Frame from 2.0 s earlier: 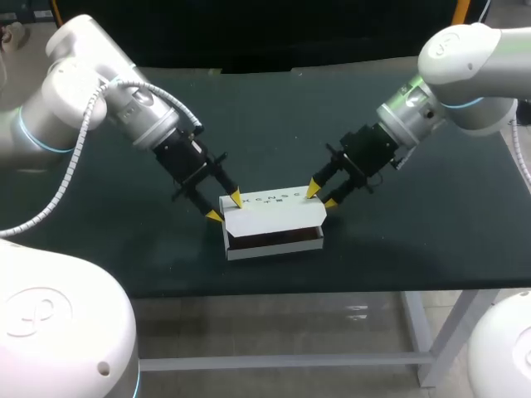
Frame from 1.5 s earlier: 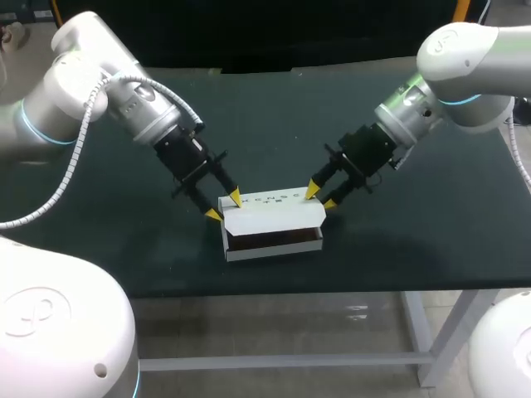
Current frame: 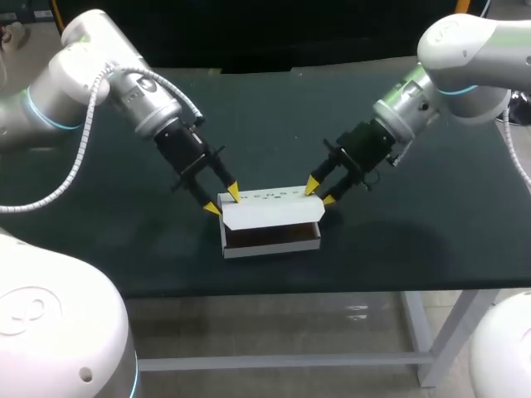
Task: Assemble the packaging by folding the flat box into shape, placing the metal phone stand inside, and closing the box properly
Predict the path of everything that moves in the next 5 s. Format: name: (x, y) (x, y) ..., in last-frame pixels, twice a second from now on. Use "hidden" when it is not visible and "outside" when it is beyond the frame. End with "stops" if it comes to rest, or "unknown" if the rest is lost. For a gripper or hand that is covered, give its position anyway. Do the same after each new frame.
robot's left gripper: (226, 203) (226, 202) (226, 200) (225, 200) (224, 197) (226, 194) (226, 192) (225, 194) (224, 200) (223, 204) (224, 205)

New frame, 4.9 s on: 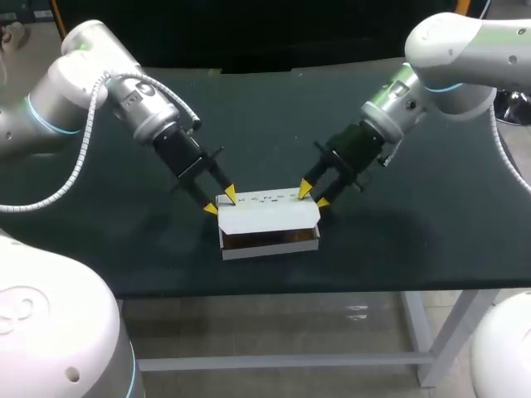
robot's left gripper: (224, 205) (223, 205) (221, 203) (215, 197) (212, 191) (216, 183) (220, 178) (227, 196) (232, 193) (238, 202) (240, 207)

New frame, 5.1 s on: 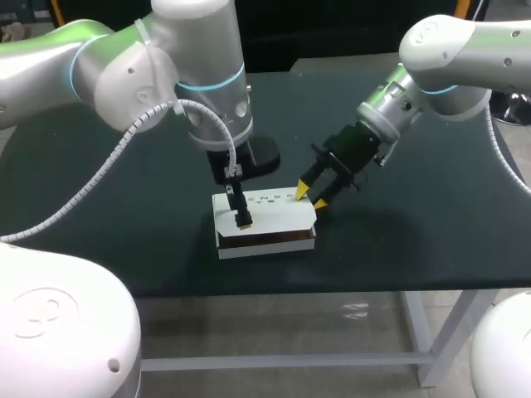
robot's left gripper: (240, 206) (244, 211) (247, 211) (250, 212) (252, 212) (253, 216) (254, 219) (255, 223) (256, 228) stops
robot's right gripper: (308, 202) (308, 202) (308, 202) (308, 202) (308, 202) (308, 202) (309, 204) (311, 206) (313, 206) (316, 205) (317, 213)

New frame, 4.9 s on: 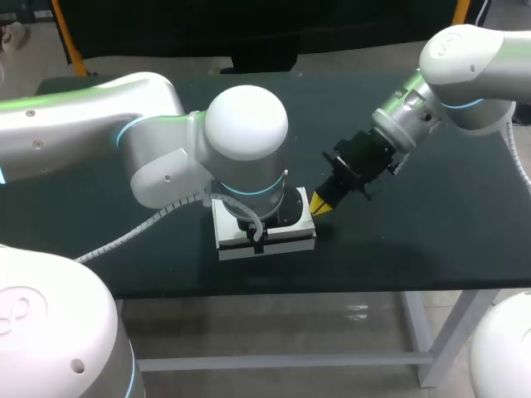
robot's left gripper: (257, 231) (257, 231) (257, 232) (257, 233) (256, 232) (235, 222) (228, 228) (228, 232) stops
robot's right gripper: (318, 211) (313, 218) (313, 223) (313, 223) (313, 223) (312, 223) (311, 223) (310, 225) (310, 231) (309, 225) (309, 233)

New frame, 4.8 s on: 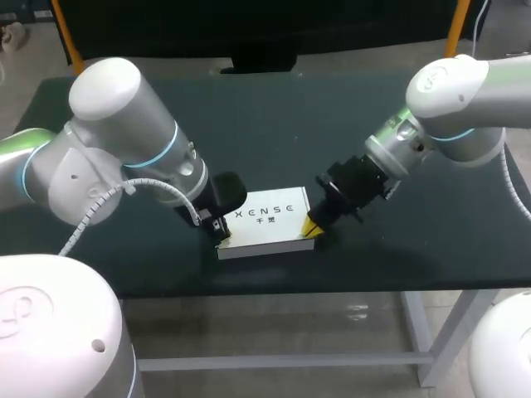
white cardboard box: (265, 223) (265, 223) (265, 223) (265, 223) (265, 223) (265, 223) (265, 223) (265, 223) (262, 219) (262, 209) (261, 197)
robot's left gripper: (226, 235) (232, 232) (243, 238) (252, 244) (264, 253) (273, 268) (275, 270) (271, 259) (263, 249) (265, 237) (264, 223)
robot's right gripper: (310, 233) (310, 222) (332, 186) (349, 181) (364, 177) (376, 176) (377, 167) stops

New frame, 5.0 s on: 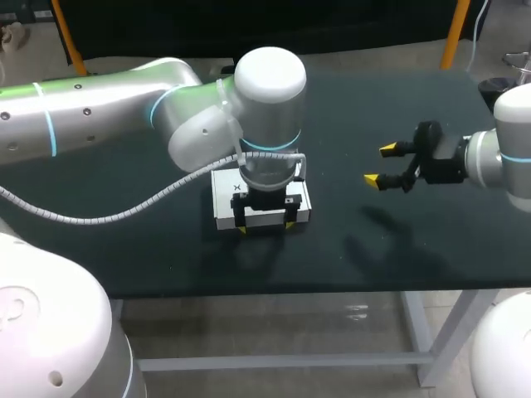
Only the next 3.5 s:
white cardboard box: (261, 197) (256, 178) (254, 158) (253, 138) (250, 117) (247, 105) stops
robot's left gripper: (264, 223) (258, 200) (256, 180) (255, 156) (252, 135) (247, 119) (247, 121) (232, 130)

